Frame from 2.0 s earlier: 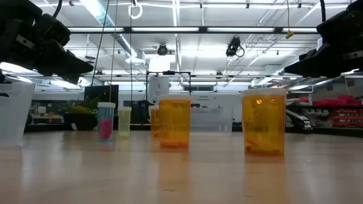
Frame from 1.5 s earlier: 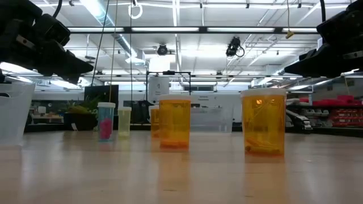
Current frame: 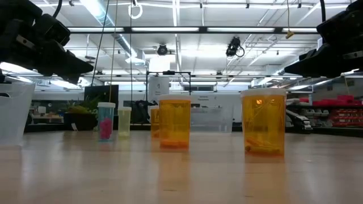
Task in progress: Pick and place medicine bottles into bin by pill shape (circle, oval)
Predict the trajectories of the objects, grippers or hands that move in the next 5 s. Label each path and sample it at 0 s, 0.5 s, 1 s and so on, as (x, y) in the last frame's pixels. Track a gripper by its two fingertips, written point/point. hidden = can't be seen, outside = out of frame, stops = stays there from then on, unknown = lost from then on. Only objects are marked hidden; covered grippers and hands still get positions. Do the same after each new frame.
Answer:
robot's right gripper: (284, 72)/(284, 72) (284, 72)/(284, 72) (284, 72)/(284, 72) (284, 73)/(284, 73) (283, 62)/(283, 62) (288, 72)/(288, 72) (276, 94)/(276, 94) (270, 96)/(272, 99) (262, 100)/(265, 104) (272, 115)/(275, 118) (276, 118)/(277, 119)

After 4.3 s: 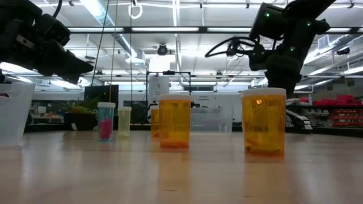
small orange pill bottle: hidden hidden hidden hidden (215, 82) (208, 98) (213, 117) (215, 120) stops
robot's right gripper: (267, 110)/(270, 113) (276, 118)/(277, 119) (276, 118)/(277, 119) (254, 102)/(255, 103) (220, 72)/(221, 75) (200, 91)/(201, 92) (209, 110)/(211, 110) (212, 114)/(214, 115) (211, 114)/(213, 115) (209, 108)/(211, 109) (204, 96)/(205, 98)

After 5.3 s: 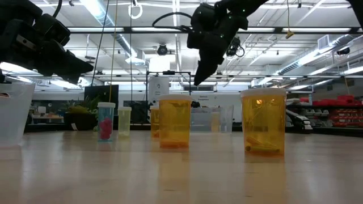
small pale yellow pill bottle: hidden hidden hidden hidden hidden hidden (226, 93) (218, 89) (207, 86) (196, 80) hidden
robot's right gripper: (196, 80)/(195, 84) (207, 82)/(206, 90) (241, 101)/(239, 105) (274, 114)/(268, 114) (283, 123)/(278, 122) (272, 117)/(268, 118) (239, 102)/(237, 103) (218, 86)/(217, 87) (208, 86)/(208, 86) (193, 81)/(193, 81) (187, 101)/(187, 101)

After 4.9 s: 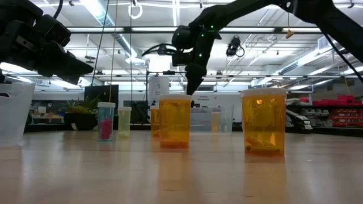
small pale yellow pill bottle: hidden hidden (190, 116) (192, 117) (195, 120) stops
robot's right gripper: (188, 97)/(188, 97) (185, 115)/(186, 115) (187, 114)/(187, 115) (191, 115)/(192, 116) (197, 121)/(198, 122) (196, 122)/(197, 123) (200, 121)/(200, 122) (199, 97)/(199, 99) (192, 81)/(191, 85) (188, 74)/(187, 80) (225, 95)/(223, 101)

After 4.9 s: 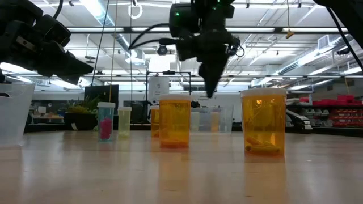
robot's right gripper: (213, 90)/(211, 96) (257, 106)/(250, 109) (280, 82)/(274, 87) (289, 78)/(281, 82) (298, 76)/(287, 82) (313, 71)/(300, 80) (331, 58)/(318, 71) (334, 45)/(322, 57) (348, 49)/(335, 58) outside outside

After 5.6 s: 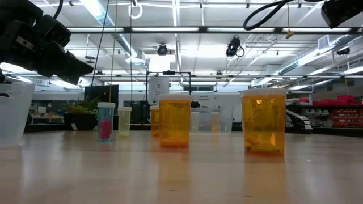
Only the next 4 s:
large orange pill bottle: hidden hidden hidden hidden (355, 117) (314, 101) (264, 102) (215, 103) (185, 104)
robot's right gripper: outside outside outside outside outside (310, 104)/(307, 108) (229, 98)/(228, 100) (187, 108)/(185, 110) (191, 114)/(188, 116)

